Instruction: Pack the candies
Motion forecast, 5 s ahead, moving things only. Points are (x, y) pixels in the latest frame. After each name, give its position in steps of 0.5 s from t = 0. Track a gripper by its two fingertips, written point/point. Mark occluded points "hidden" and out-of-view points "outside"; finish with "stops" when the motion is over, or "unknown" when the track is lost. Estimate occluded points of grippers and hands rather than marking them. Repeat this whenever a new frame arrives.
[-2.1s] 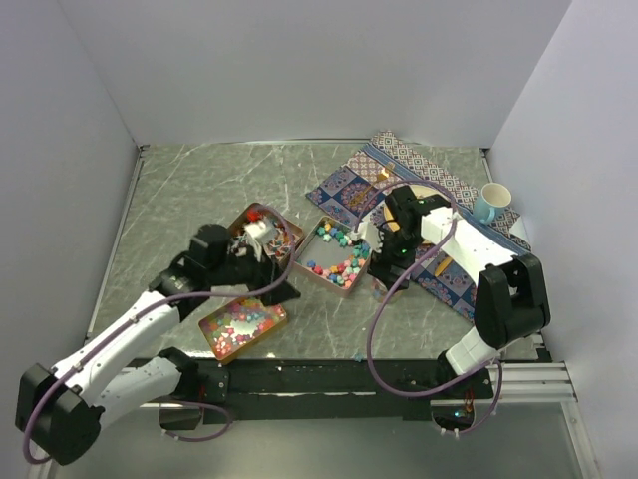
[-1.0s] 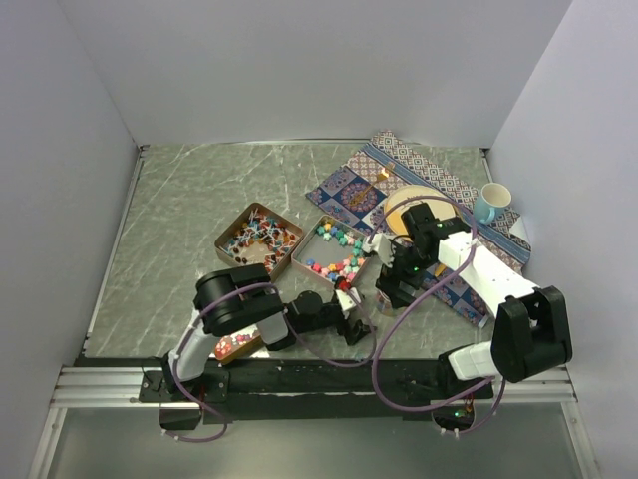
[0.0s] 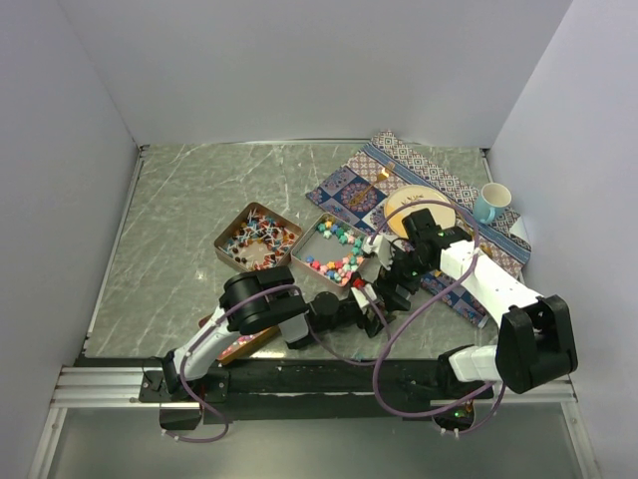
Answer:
robot's left gripper: (380, 289)/(395, 316) (378, 292)/(390, 317) (375, 294)/(385, 319) stops
robot's right gripper: (386, 309)/(393, 282) (386, 311)/(392, 283) (407, 332)/(408, 303) (414, 293)/(414, 259) (388, 284)/(378, 255) (387, 310)/(373, 282) (387, 301)/(376, 272) (384, 301)/(373, 275) (393, 312)/(382, 281) (409, 325)/(402, 292) (421, 311)/(421, 277)

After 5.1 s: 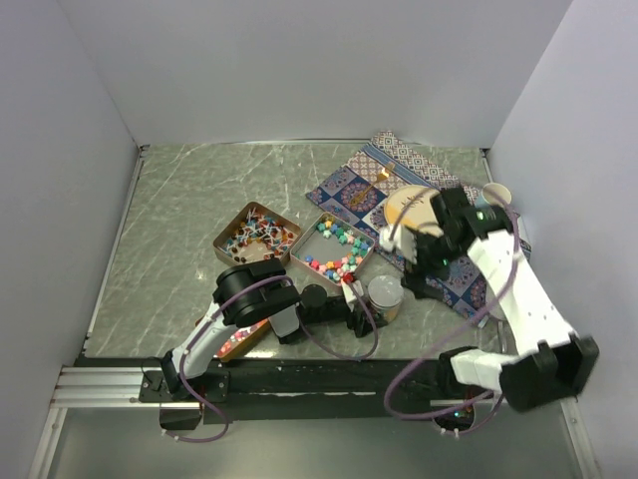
robot's right gripper: (415, 297)/(416, 264) (387, 284)/(379, 256) (385, 305)/(373, 278) (394, 306)/(383, 276) (414, 326)/(408, 293) (391, 290)/(382, 261) (386, 302)/(372, 275) (389, 304)/(376, 276) (391, 309)/(381, 278) (389, 308)/(383, 278) (386, 307)/(391, 278)

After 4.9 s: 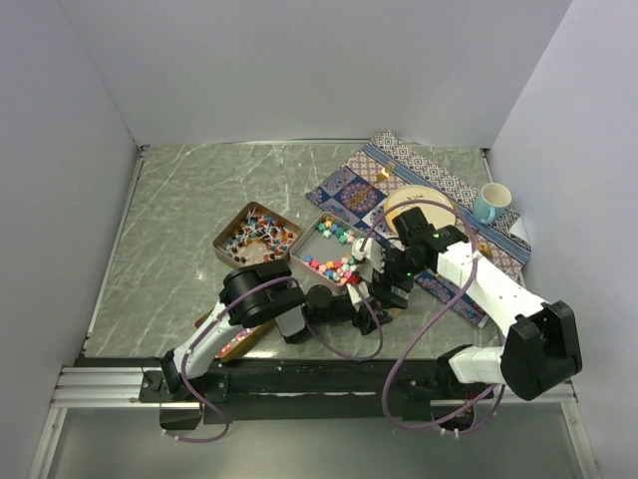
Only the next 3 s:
clear candy jar: (387, 298) (381, 298) (374, 297) (370, 298) stops
round silver jar lid: (388, 290) (382, 290) (375, 289) (371, 290) stops
robot's left gripper: (380, 293)/(389, 319) (370, 289)/(381, 317) (364, 291)/(375, 319) (360, 294)/(373, 322) (342, 314)/(353, 343) (297, 218)/(322, 241) (173, 163)/(208, 157)
robot's right gripper: (383, 307)/(386, 278) (411, 290)/(421, 261) (380, 279)/(381, 273) (371, 292)/(371, 292) (370, 287)/(370, 287) (398, 203)/(430, 192) (413, 199)/(449, 197)

